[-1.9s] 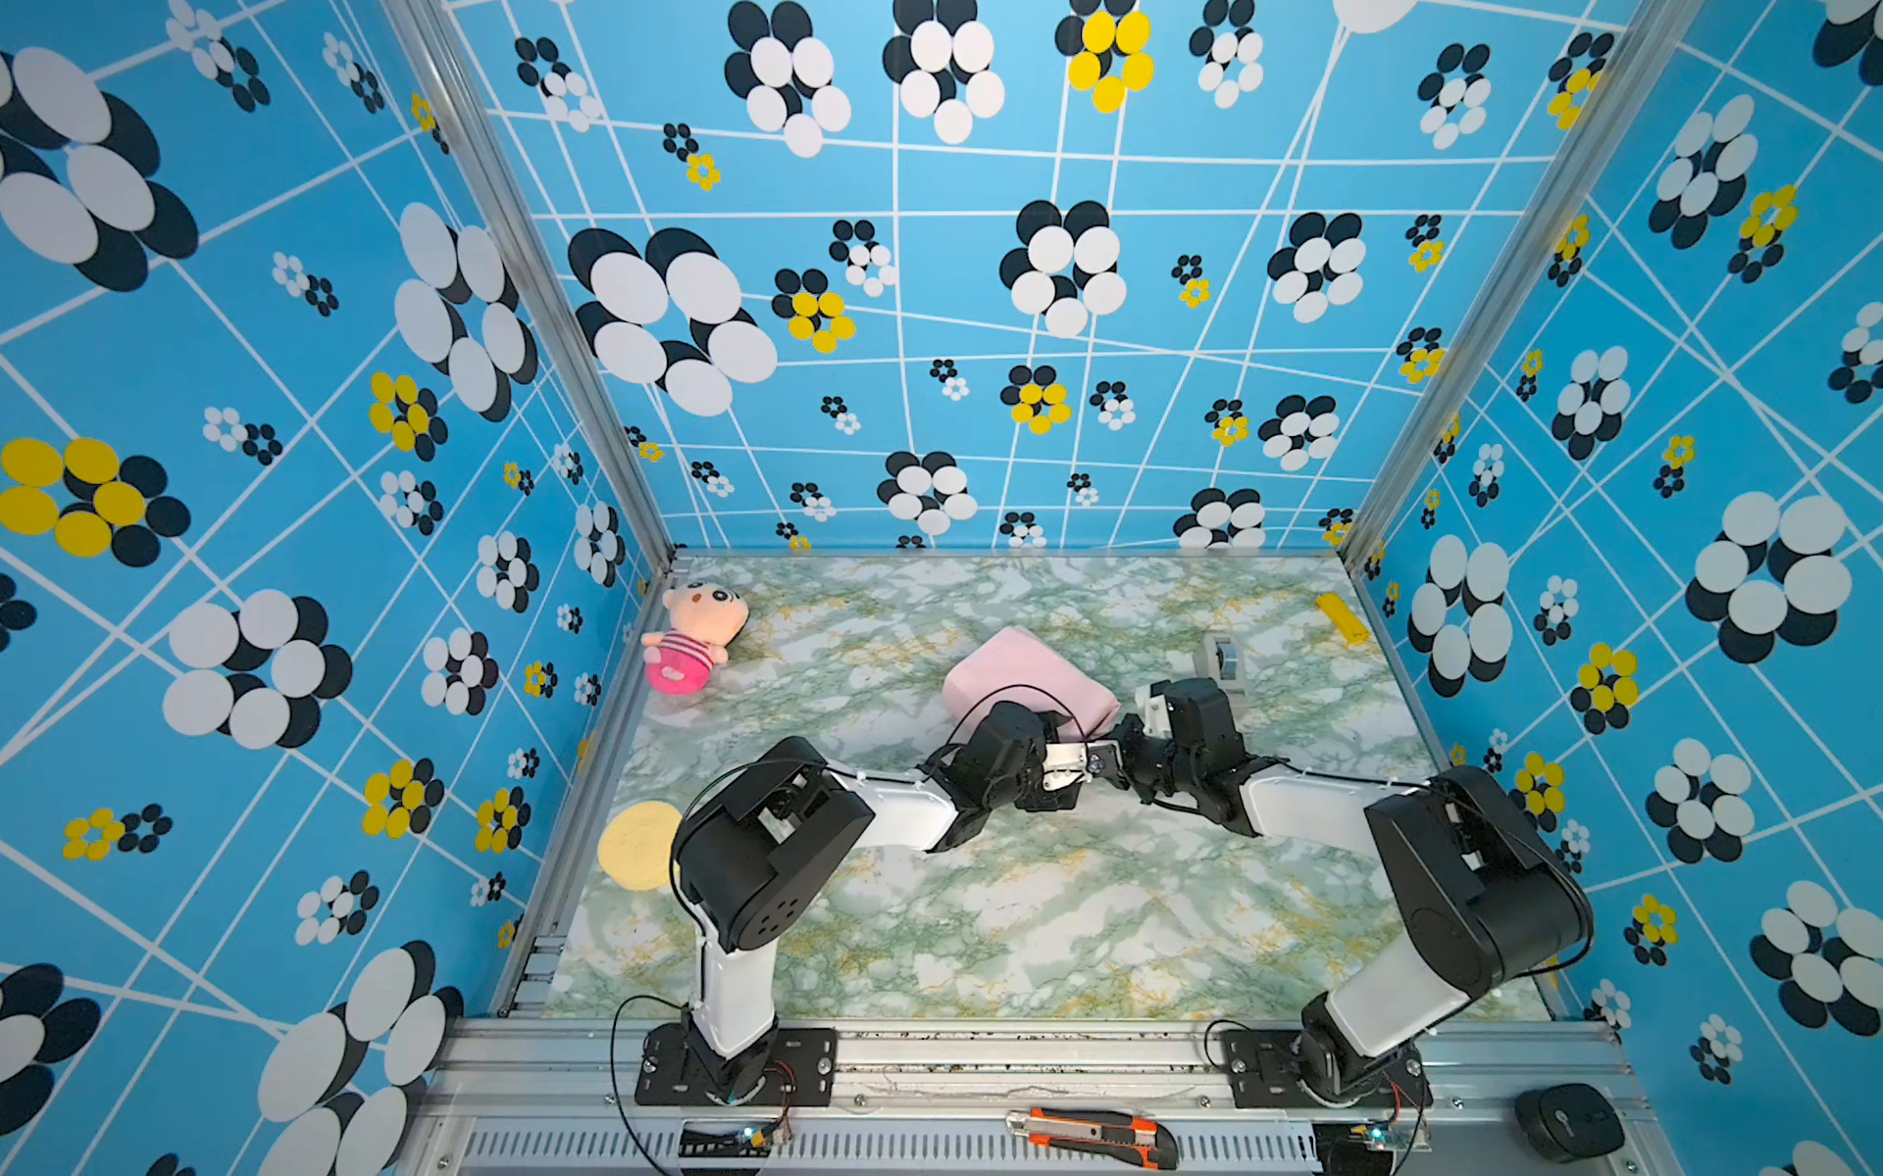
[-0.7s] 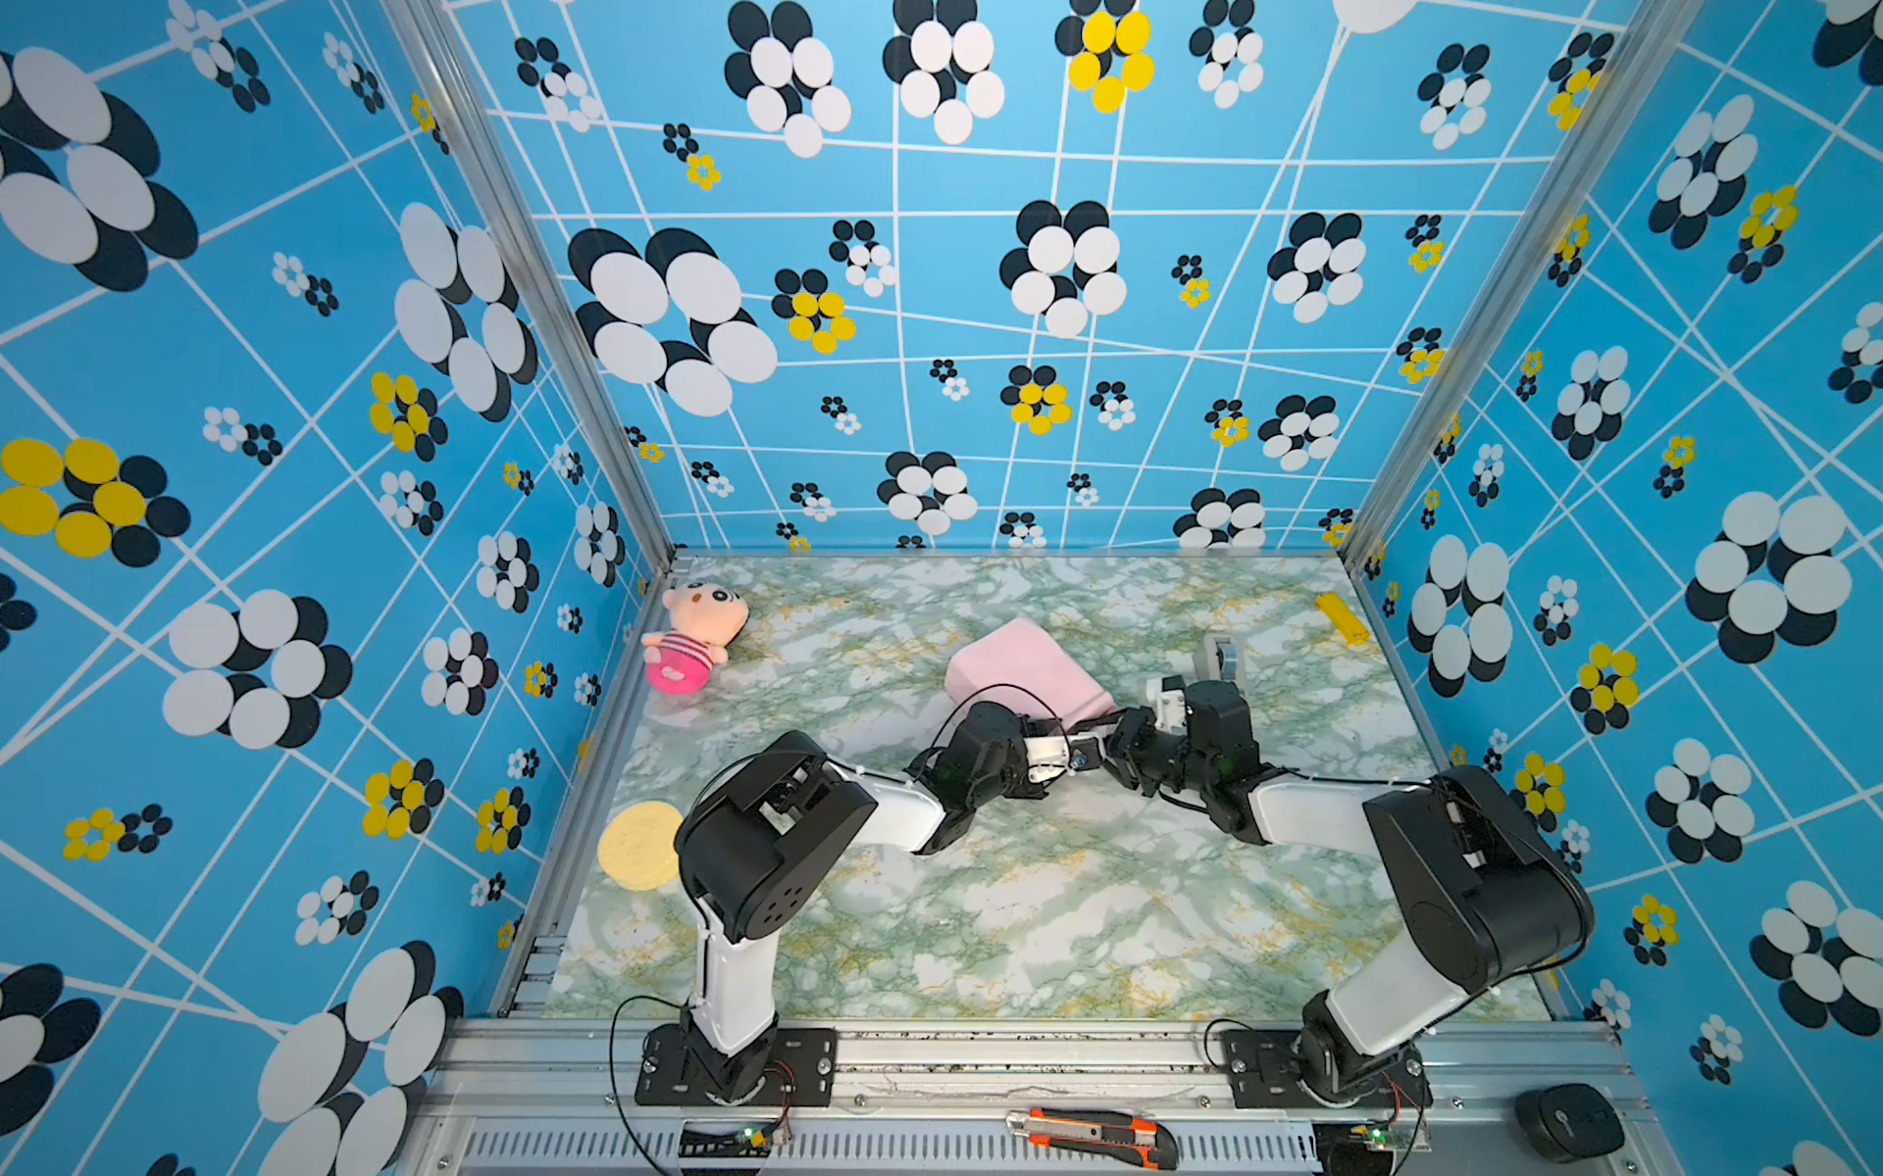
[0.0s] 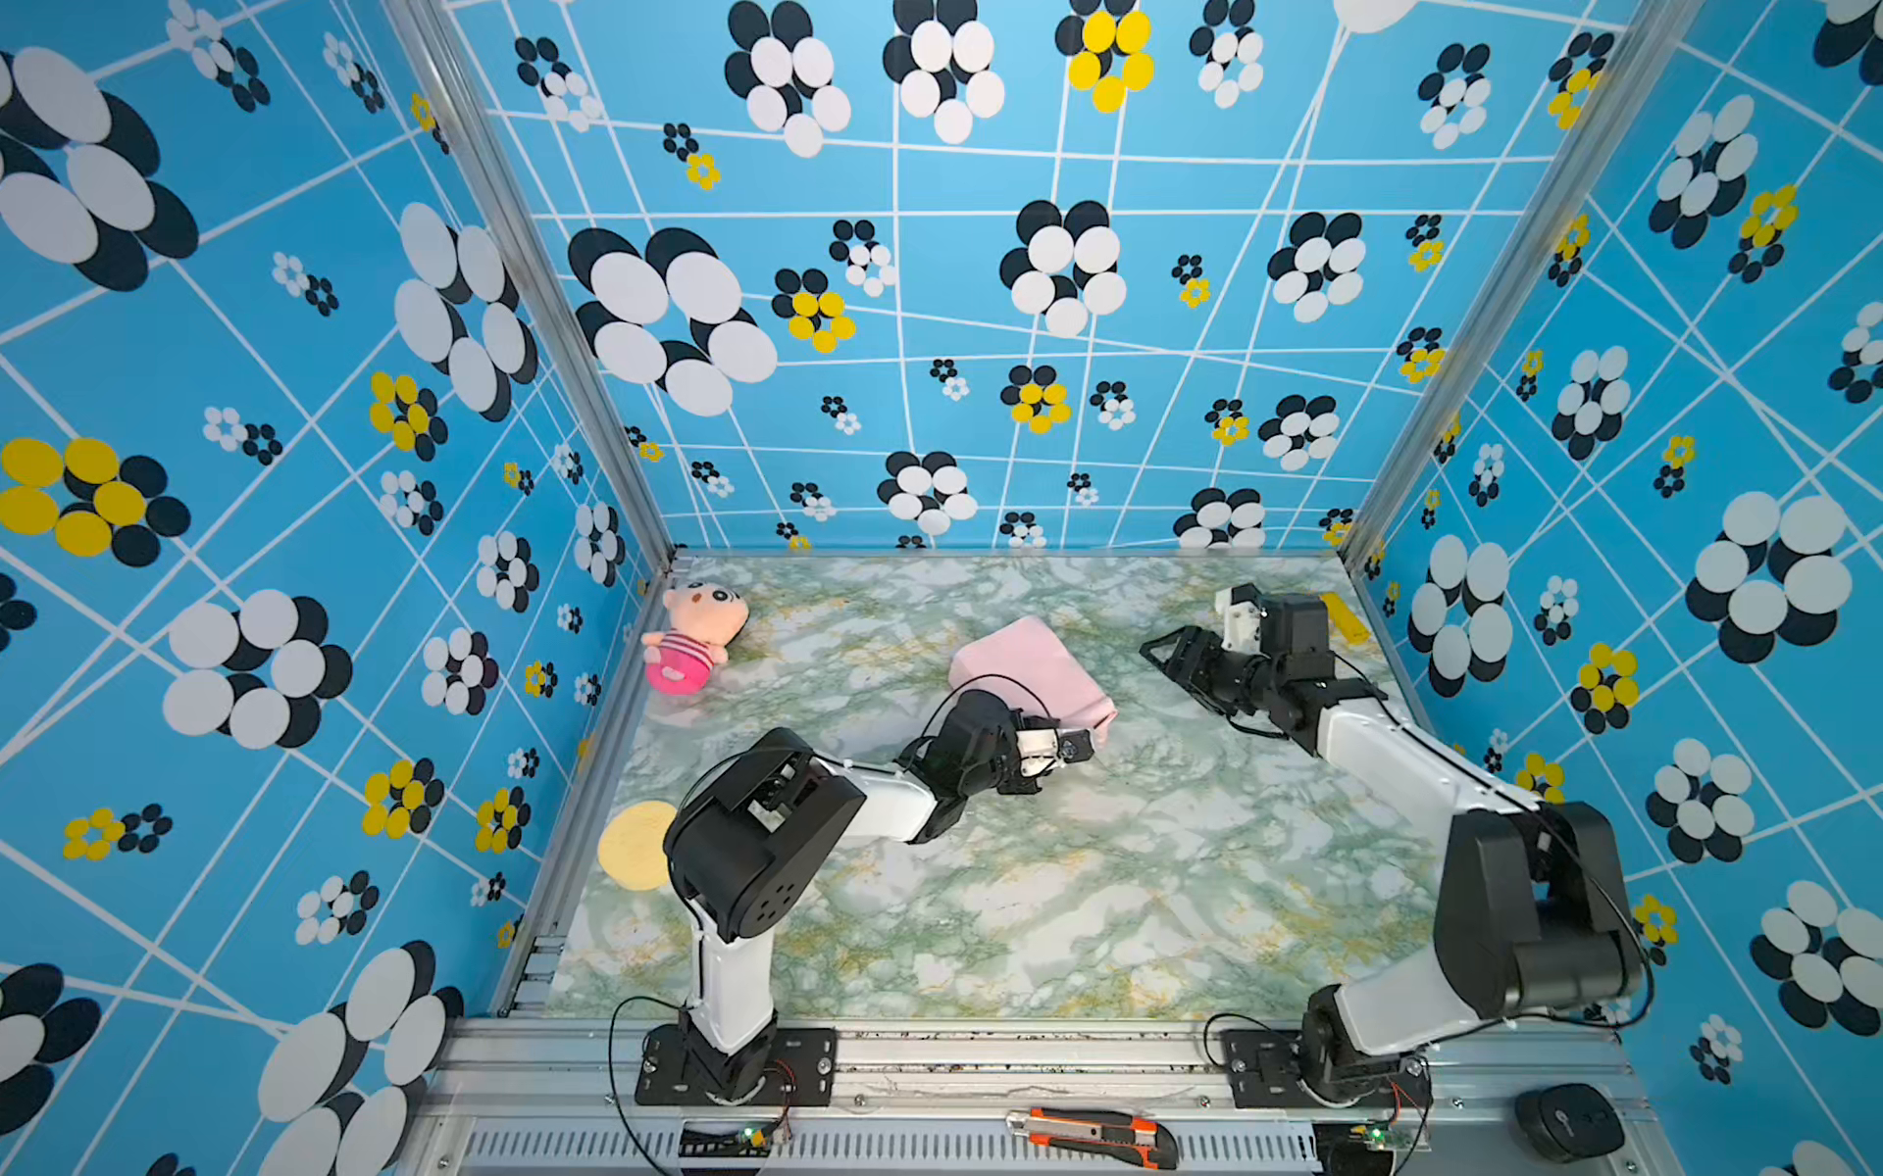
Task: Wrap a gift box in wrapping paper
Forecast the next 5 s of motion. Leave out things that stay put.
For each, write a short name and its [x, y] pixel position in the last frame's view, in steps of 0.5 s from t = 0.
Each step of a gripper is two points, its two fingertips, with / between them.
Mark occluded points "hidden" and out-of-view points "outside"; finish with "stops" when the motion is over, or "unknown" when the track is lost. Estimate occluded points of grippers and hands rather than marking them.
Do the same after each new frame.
robot's left gripper: [1056, 724]/[1060, 744] [1057, 726]/[1061, 748] [1056, 732]/[1057, 753] [1051, 733]/[1051, 753] [1049, 735]/[1049, 755] [1050, 735]/[1050, 756] [1050, 735]/[1050, 756] [1048, 729]/[1048, 770] [1034, 712]/[1040, 777] [1030, 698]/[1043, 756] [1036, 700]/[1044, 733]
robot's right gripper: [1142, 650]/[1170, 673] [1075, 688]/[1106, 704] [1089, 717]/[1102, 725] [1110, 707]/[1143, 705] [1110, 780]/[1123, 727] [1088, 782]/[1090, 727] [1073, 773]/[1075, 720] [1070, 749]/[1073, 716] stops

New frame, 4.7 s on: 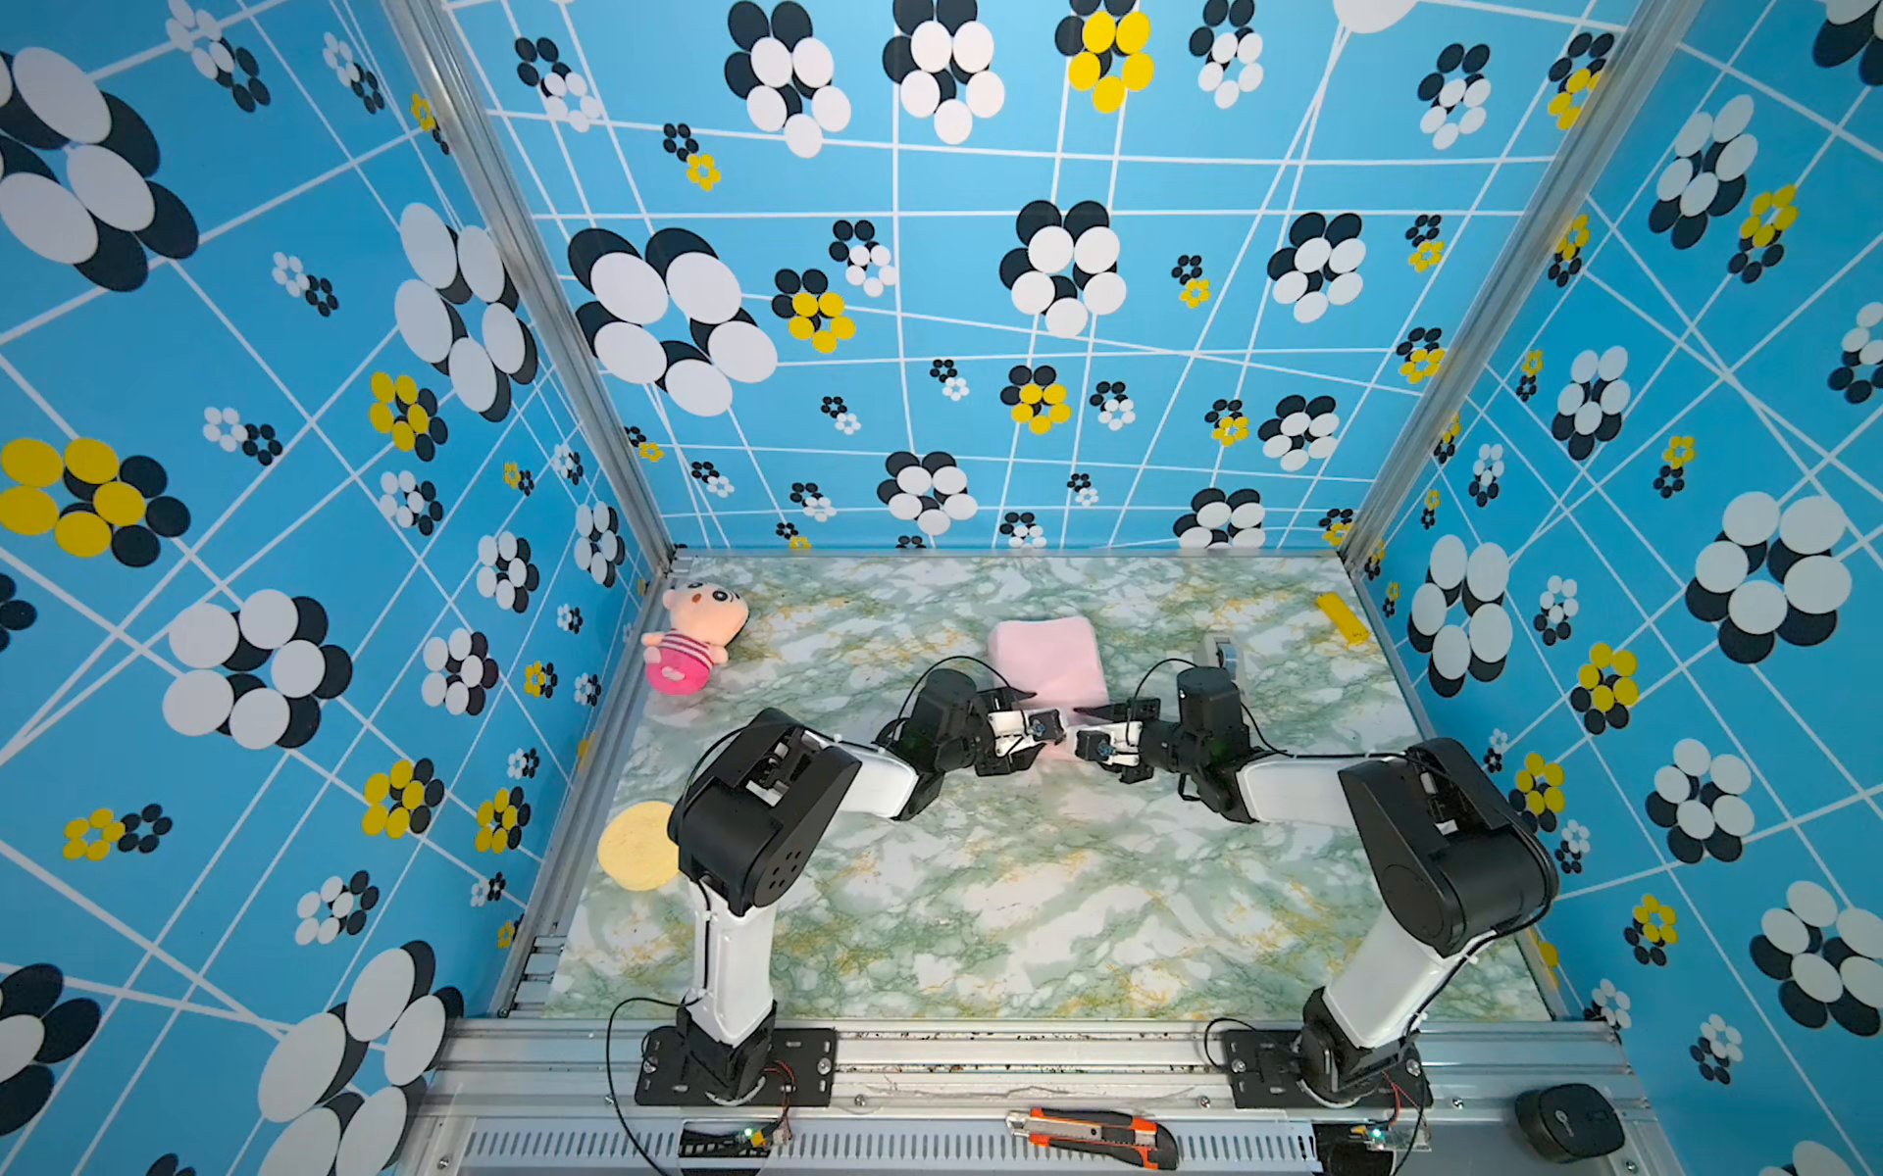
robot's right gripper: [1073, 740]/[1076, 712] [1081, 747]/[1092, 707] [1219, 643]/[1248, 644] [1245, 675]/[1261, 688] [1230, 672]/[1245, 684] [1227, 673]/[1236, 680] [1231, 679]/[1231, 679] [1240, 666]/[1240, 666] [1235, 666]/[1249, 680] [1225, 668]/[1237, 681] [1224, 671]/[1229, 677]

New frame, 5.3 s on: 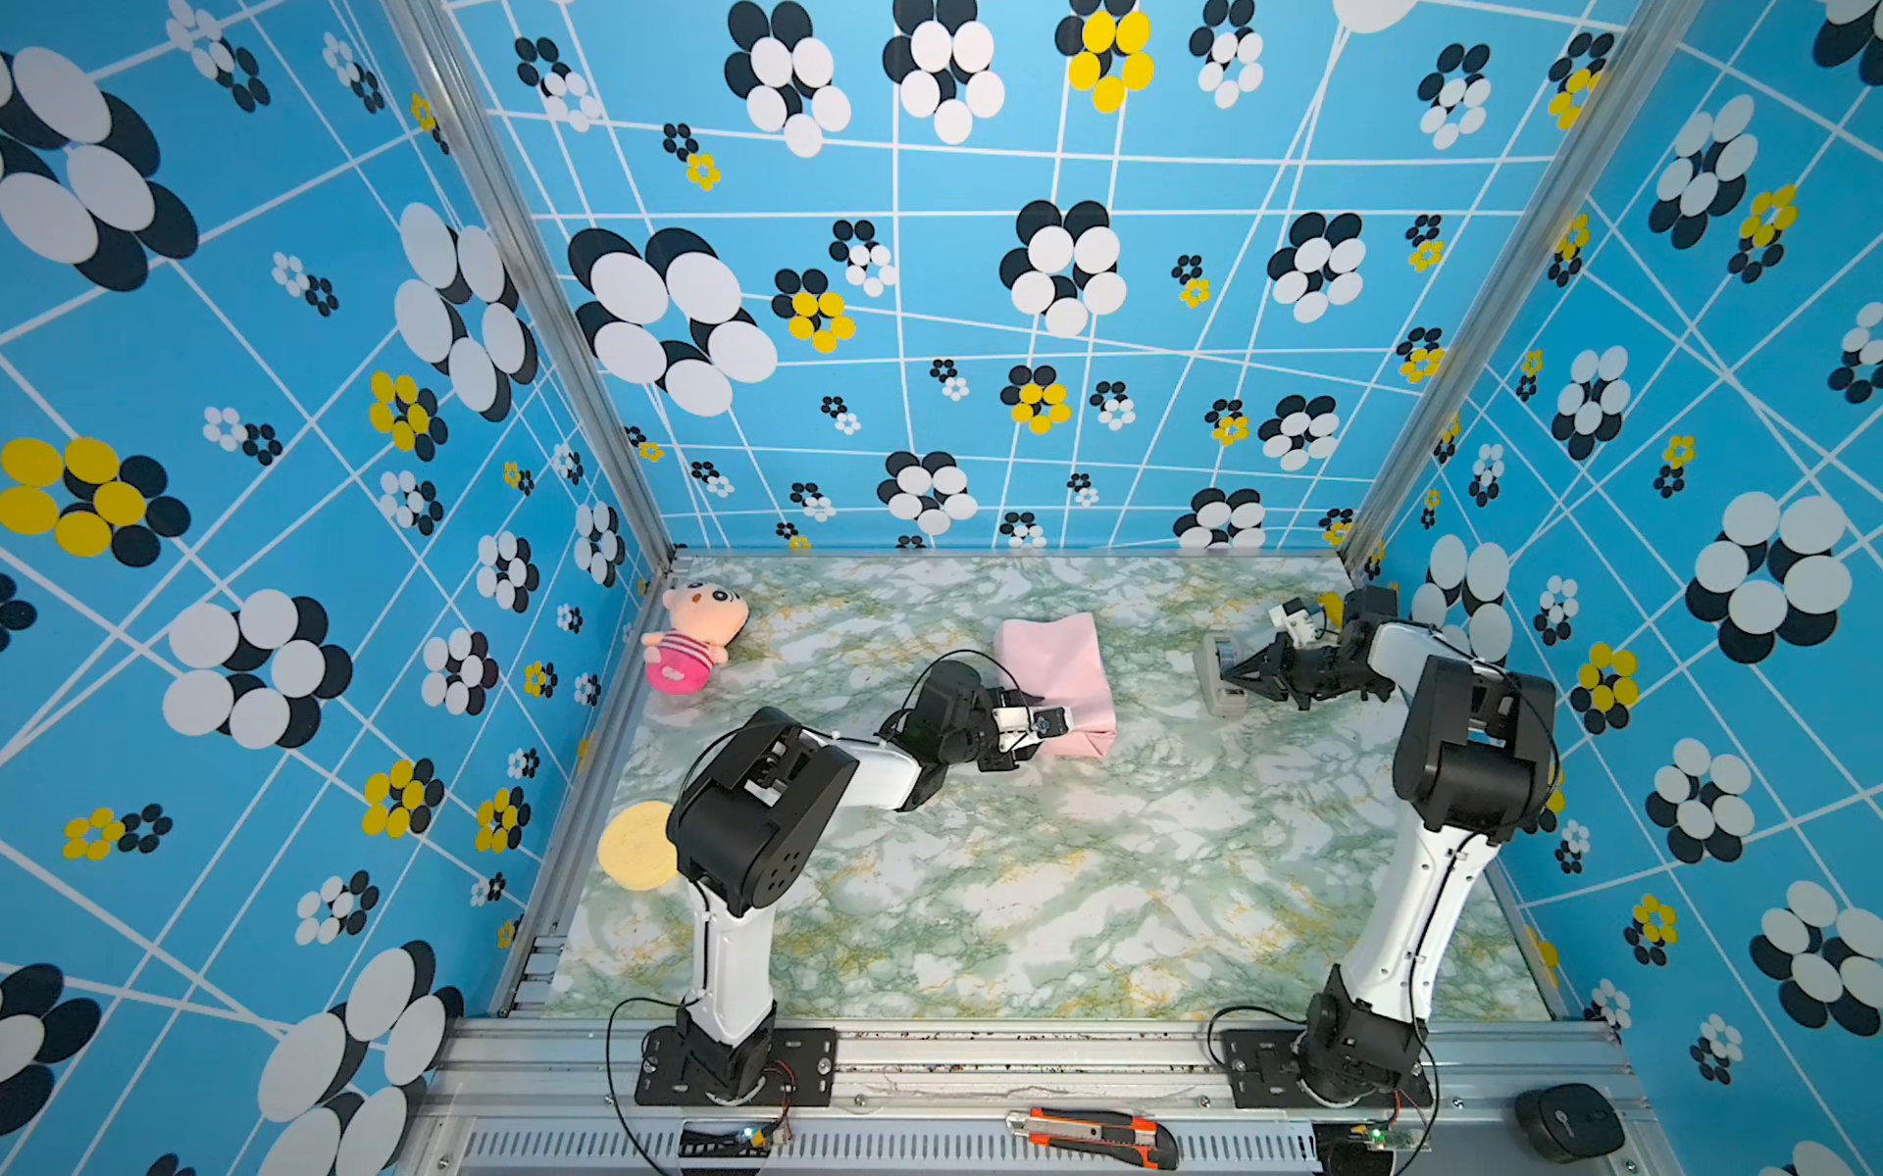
robot's right gripper: [1225, 675]/[1226, 675] [1232, 666]/[1232, 667] [1236, 710]/[1236, 710] [1234, 722]/[1235, 722] [1226, 718]/[1227, 718] [1239, 723]/[1239, 724] [1217, 739]/[1218, 740] [1170, 735]/[1170, 735] [1084, 741]/[1084, 741] [1061, 729]/[1062, 728] [1062, 724]/[1062, 724]

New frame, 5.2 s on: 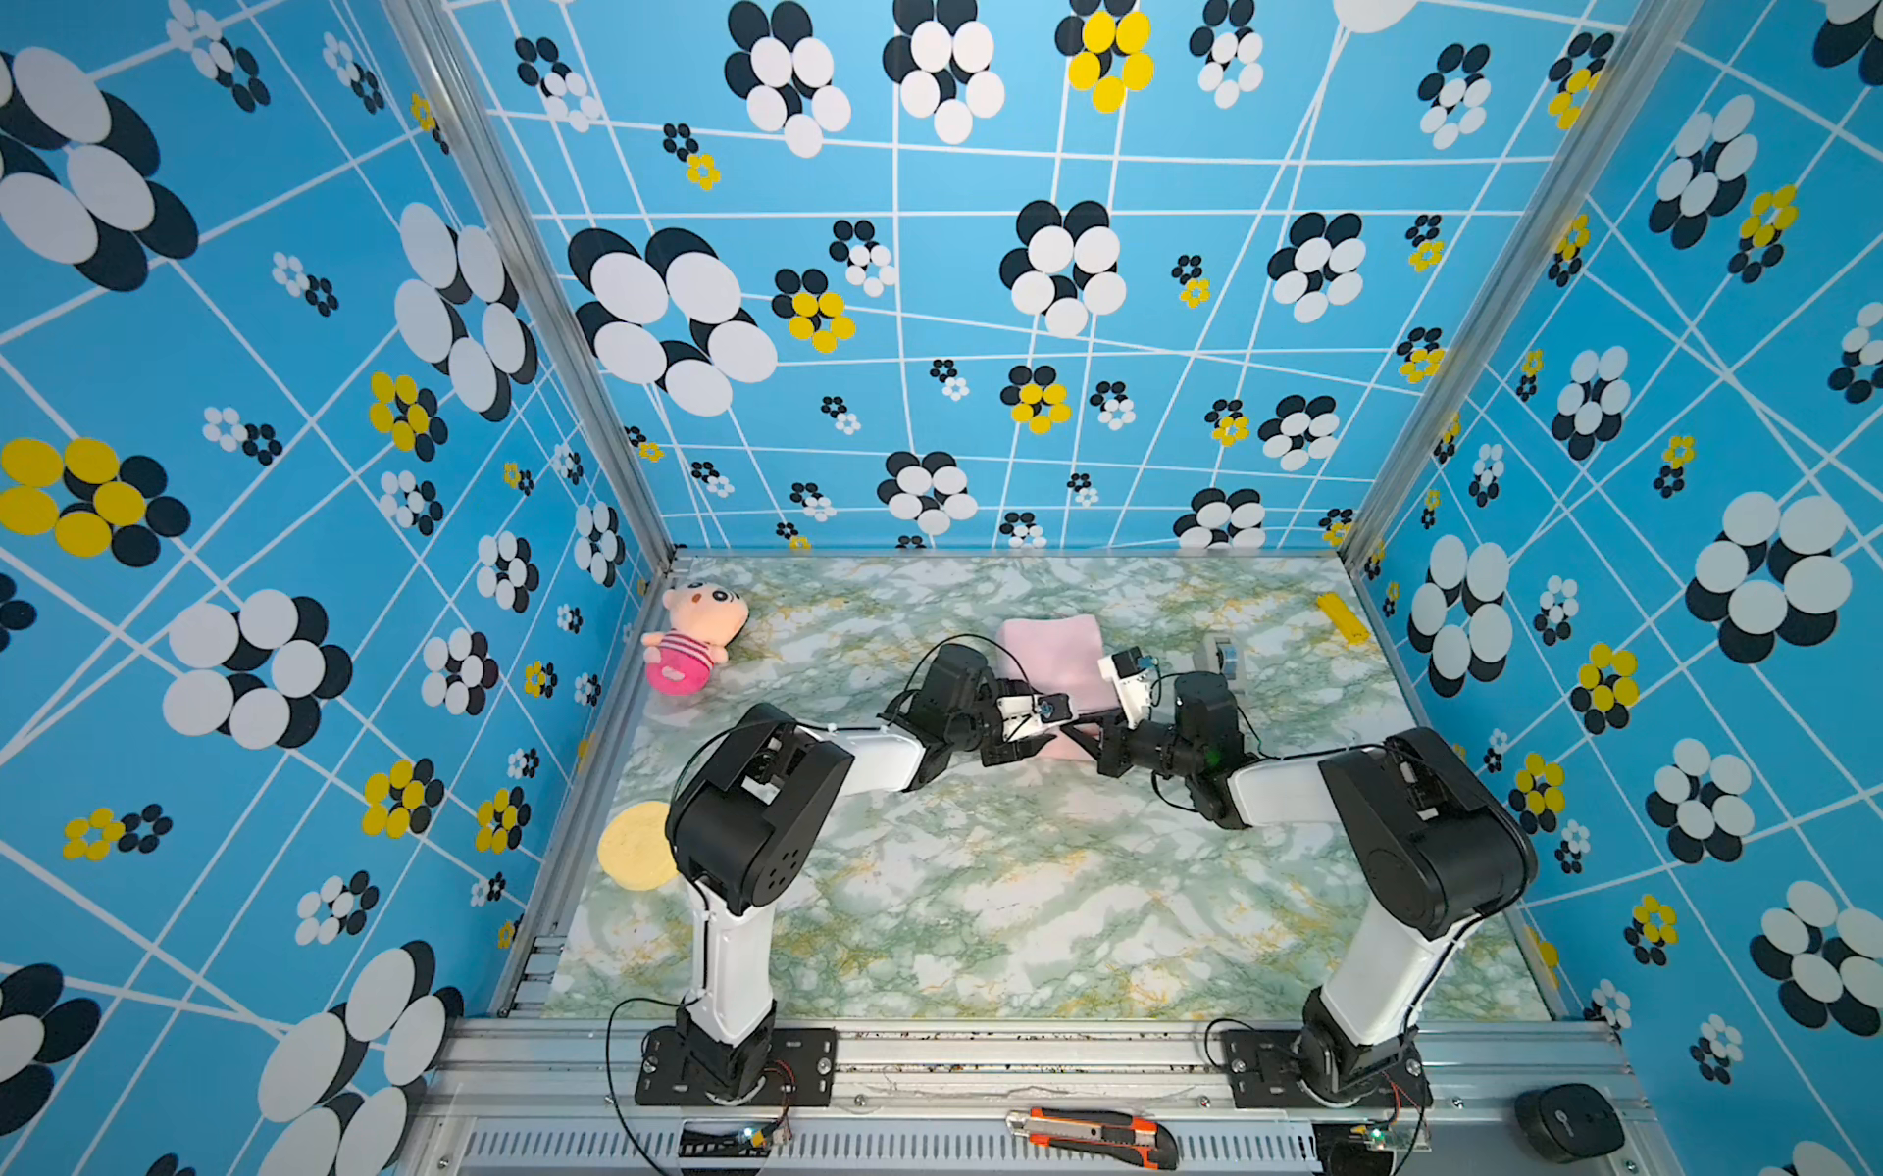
robot's left gripper: [1046, 700]/[1053, 736] [1046, 698]/[1054, 735] [1041, 690]/[1054, 726] [1049, 654]/[1066, 687] [1055, 654]/[1071, 691] [1050, 665]/[1065, 699] [1055, 659]/[1070, 691] [1052, 657]/[1068, 688] [1048, 651]/[1067, 685] [1056, 656]/[1069, 682] [1065, 684]/[1075, 706]

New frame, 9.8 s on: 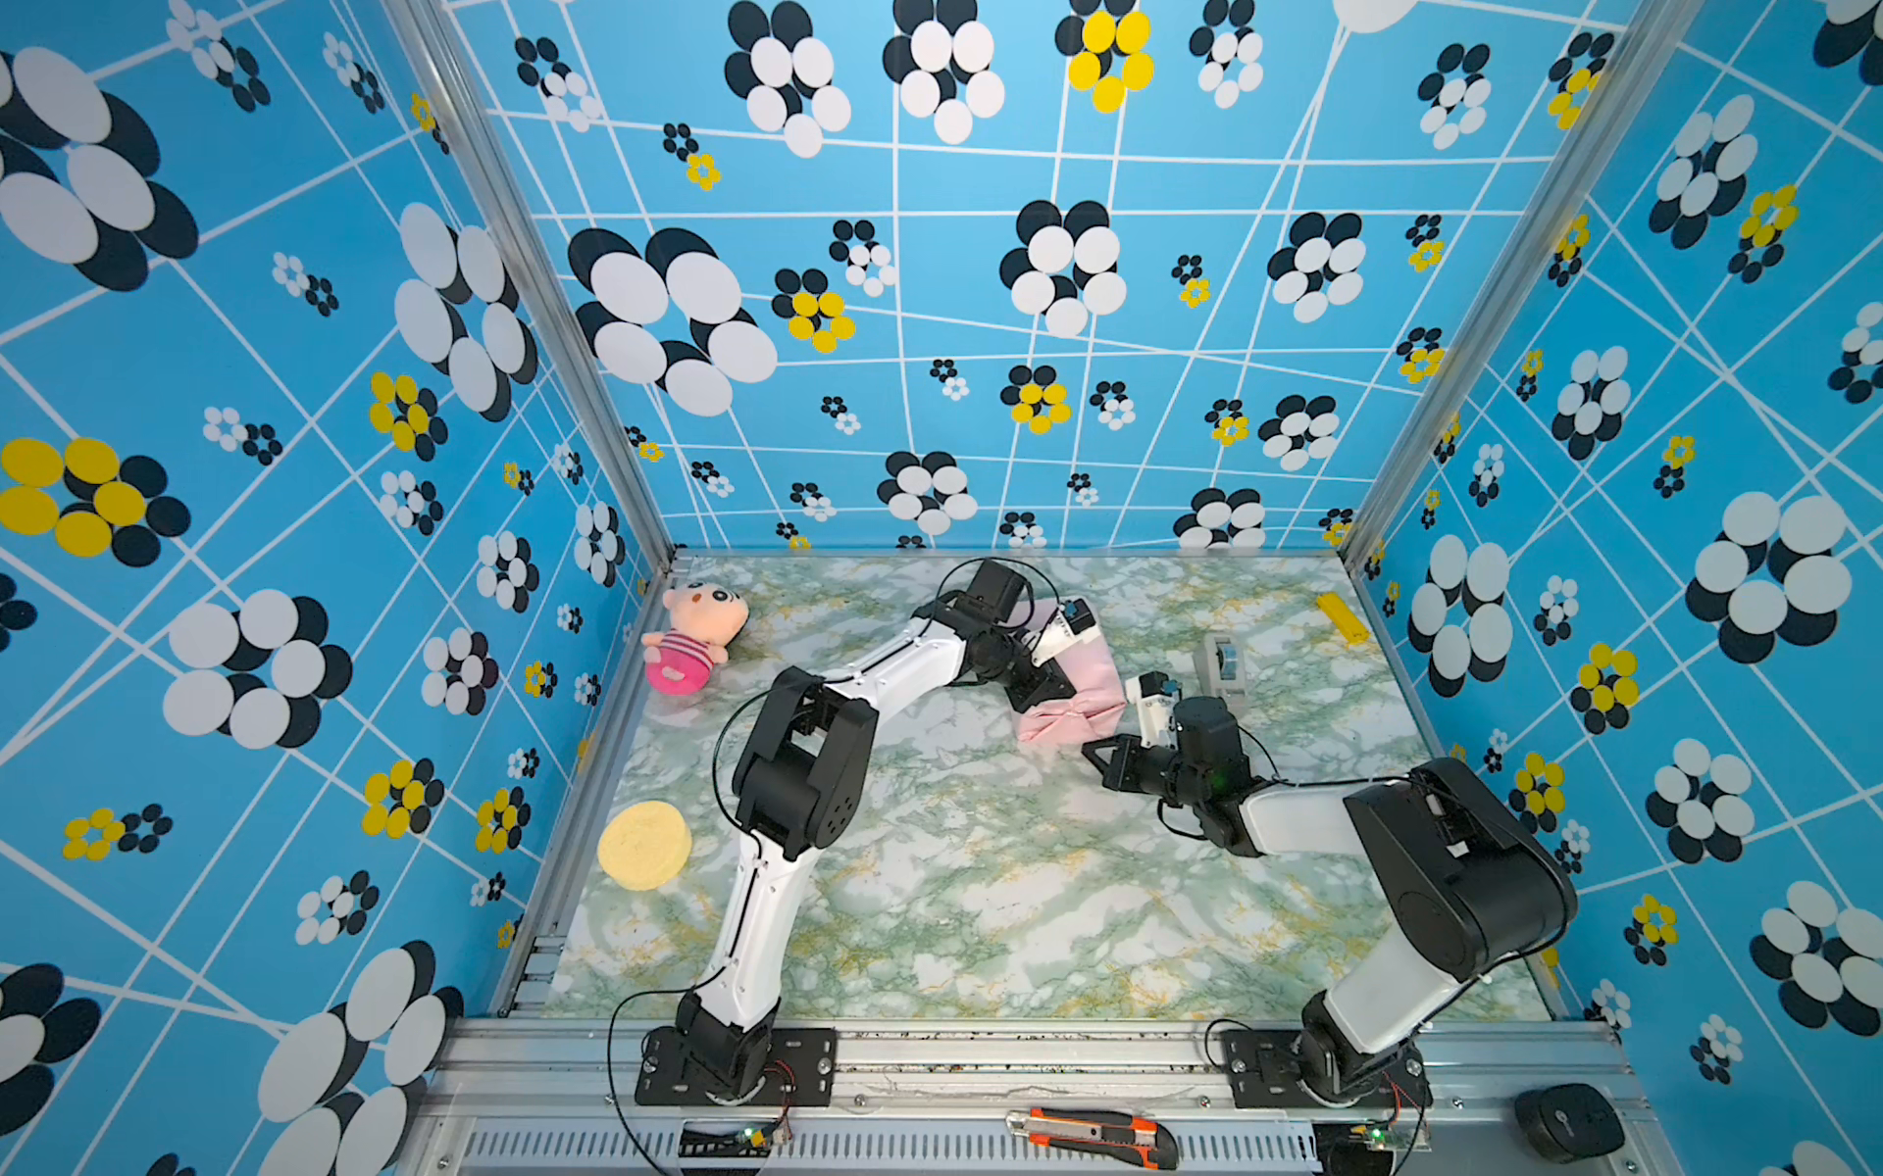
robot's left gripper: [1072, 691]/[1072, 692] [1072, 691]/[1072, 692] [1072, 687]/[1074, 692] [1007, 603]/[1049, 622] [947, 649]/[997, 628] [975, 661]/[1020, 636] [993, 679]/[1035, 658] [1007, 679]/[1037, 664] [1011, 670]/[1036, 662] [1016, 680]/[1042, 684] [1010, 704]/[1040, 717]
robot's right gripper: [1084, 748]/[1085, 748] [1067, 718]/[1067, 718] [1066, 711]/[1073, 712] [1103, 671]/[1131, 676] [1094, 652]/[1126, 665] [1077, 679]/[1102, 692] [1077, 668]/[1105, 685] [1068, 671]/[1093, 686] [1075, 677]/[1093, 687] [1079, 706]/[1100, 706] [1079, 736]/[1099, 727]

